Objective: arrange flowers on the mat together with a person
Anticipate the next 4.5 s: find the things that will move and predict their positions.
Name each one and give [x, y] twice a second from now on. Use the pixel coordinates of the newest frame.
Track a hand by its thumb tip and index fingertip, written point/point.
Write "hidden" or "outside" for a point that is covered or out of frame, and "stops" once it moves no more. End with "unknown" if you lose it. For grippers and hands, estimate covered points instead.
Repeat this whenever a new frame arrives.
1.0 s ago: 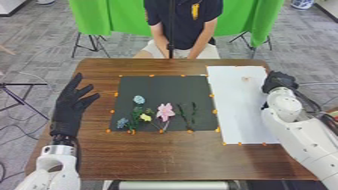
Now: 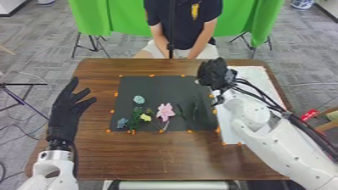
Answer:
small white flower: [199, 82] [193, 90] [188, 98] [185, 103] stops
small pale pink flower: [246, 79] [246, 79] [246, 79] [246, 79] hidden hidden [246, 79] [232, 89] [214, 102] [204, 110]
left robot hand: [96, 99]/[76, 78] [96, 100]/[76, 79] [96, 100]/[77, 79] [97, 101]/[77, 80] [97, 102]/[78, 81] [100, 103]/[82, 83] stops
right robot hand: [199, 82]/[199, 75] [194, 91]/[192, 85] [189, 101]/[186, 94] [189, 100]/[186, 91] [197, 84]/[193, 72] [212, 92]/[209, 72] [215, 99]/[220, 76] [215, 101]/[221, 78] [213, 103]/[220, 78] [213, 103]/[220, 79]
human hand on the left: outside outside outside outside outside outside [201, 53]/[202, 56] [203, 70]/[202, 74] [205, 91]/[203, 95] [206, 104]/[203, 108]

